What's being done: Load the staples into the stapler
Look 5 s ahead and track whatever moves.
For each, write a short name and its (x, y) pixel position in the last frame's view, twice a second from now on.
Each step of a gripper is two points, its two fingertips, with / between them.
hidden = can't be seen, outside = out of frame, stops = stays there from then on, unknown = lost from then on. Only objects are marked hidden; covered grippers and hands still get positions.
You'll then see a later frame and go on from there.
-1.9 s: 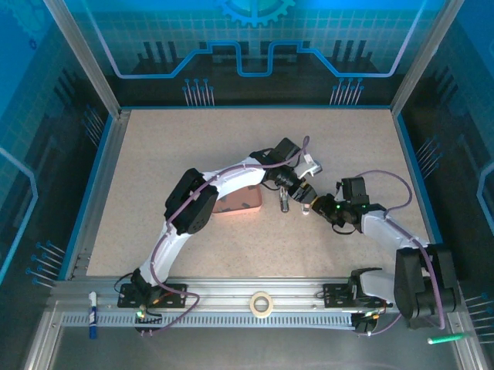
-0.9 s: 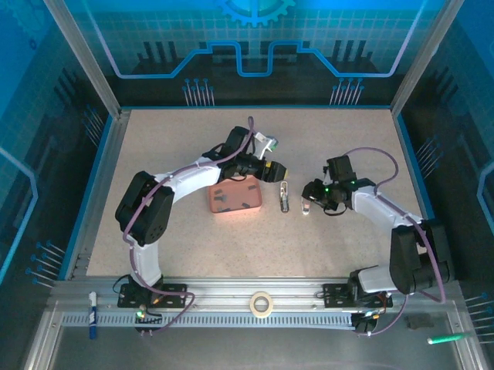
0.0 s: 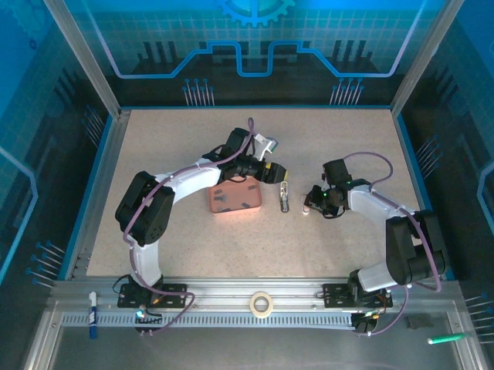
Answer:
grey stapler: (284, 197) (284, 197) (284, 197) (284, 197) (284, 198) (284, 199) (285, 205) (285, 208) (285, 210) (282, 207) (282, 207)
robot's left gripper: (273, 170)/(285, 175) (273, 171)/(285, 176) (267, 176)/(281, 182) (273, 171)/(286, 175) (282, 179)/(294, 184) (287, 183)/(297, 189) (287, 191)/(296, 198) (286, 193)/(295, 201) (285, 194)/(294, 202) stops
robot's right gripper: (308, 205)/(313, 207) (307, 205)/(313, 208) (300, 195)/(309, 198) (300, 199)/(309, 202) (305, 200)/(313, 204) (305, 201)/(314, 205) (305, 200)/(313, 204) (302, 203)/(310, 207) (295, 223)/(299, 226) (290, 218)/(292, 221) (291, 214)/(293, 217)

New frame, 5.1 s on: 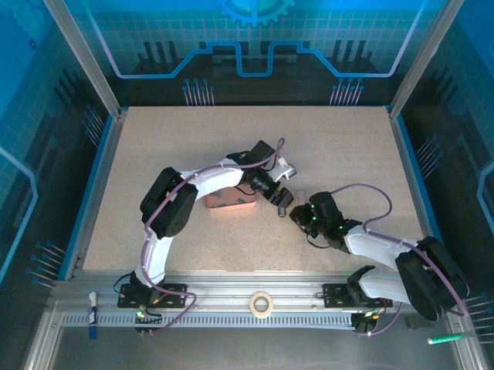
robot's left gripper: (282, 197)/(291, 205) (281, 201)/(289, 208) (278, 195)/(289, 201) (272, 180)/(284, 185) (272, 180)/(283, 185) (260, 175)/(274, 180) (189, 155)/(216, 158) (154, 180)/(182, 179) (155, 179)/(182, 178) (153, 173)/(180, 171) (154, 174)/(180, 171)
robot's right gripper: (292, 214)/(295, 217) (297, 214)/(302, 218) (293, 204)/(299, 209) (284, 204)/(291, 208) (284, 207)/(288, 209) (286, 205)/(293, 209) (312, 177)/(338, 186) (332, 183)/(360, 186) (322, 183)/(349, 181) (317, 173)/(343, 169) (317, 173)/(343, 169)

